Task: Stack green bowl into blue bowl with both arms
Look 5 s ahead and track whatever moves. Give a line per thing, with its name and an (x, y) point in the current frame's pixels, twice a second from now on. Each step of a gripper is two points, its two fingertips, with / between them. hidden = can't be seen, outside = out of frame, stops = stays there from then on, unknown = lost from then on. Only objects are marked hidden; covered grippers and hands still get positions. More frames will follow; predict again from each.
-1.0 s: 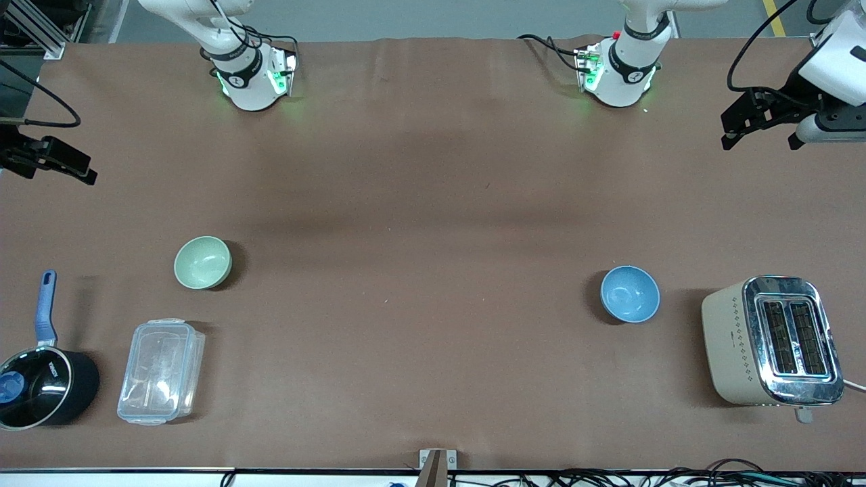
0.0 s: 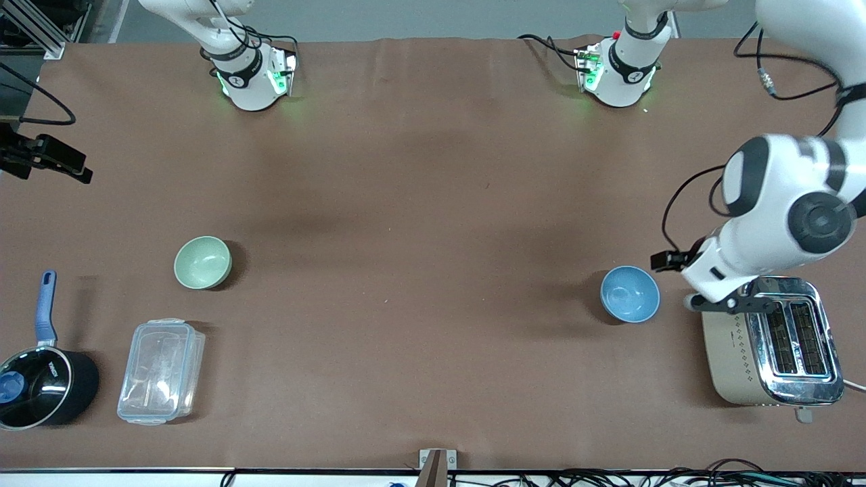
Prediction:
green bowl: (203, 262) (203, 262) (203, 262) (203, 262) (203, 262) (200, 257) (214, 244) (285, 230) (373, 236) (409, 261) (419, 259)
blue bowl: (629, 294) (629, 294) (626, 295) (572, 301) (481, 287) (432, 272) (417, 271) stops
robot's left gripper: (659, 268)/(705, 270) (646, 293)/(681, 292) (650, 295)/(656, 295) (606, 302)/(608, 301) (491, 275)/(493, 275) (449, 260)/(450, 259) (433, 267)/(448, 261) (434, 276)/(468, 261) (498, 294)/(536, 275) (611, 289)/(655, 270) (704, 214)/(761, 204)
robot's right gripper: (33, 175)/(90, 179) (34, 186)/(88, 189) (94, 232)/(139, 234) (139, 247)/(177, 248) (166, 257)/(196, 259) (182, 259)/(186, 259) (169, 242)/(171, 243) (263, 220)/(265, 220) (352, 227)/(354, 228) (387, 248)/(389, 249) (397, 246)/(399, 247)

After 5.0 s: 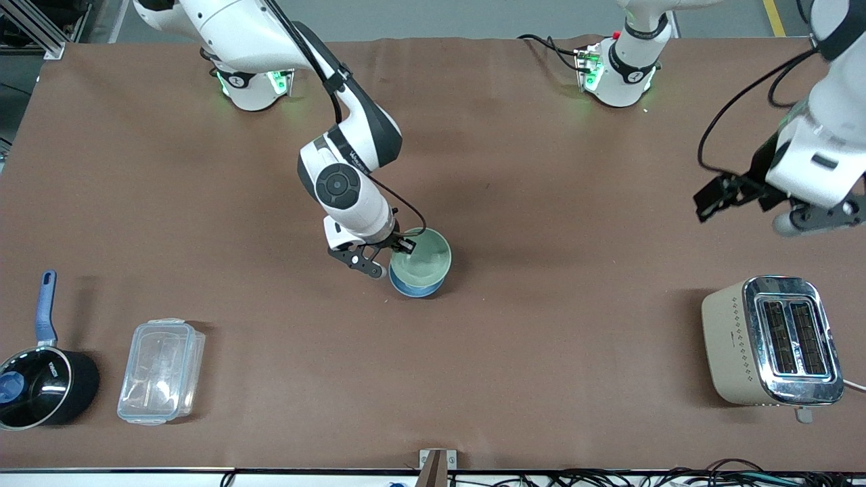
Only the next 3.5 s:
robot's left gripper: (701, 219)/(758, 208) (736, 168)/(798, 165) (727, 168)/(785, 166) (723, 160)/(780, 159) (723, 154)/(783, 154) (706, 161)/(766, 162) stops
robot's right gripper: (397, 246)/(399, 247) (393, 254)/(394, 255) (393, 253)/(396, 255) (377, 244)/(401, 258) (205, 226)/(246, 245) (37, 188)/(88, 198) (19, 164)/(77, 169) (29, 164)/(86, 169)

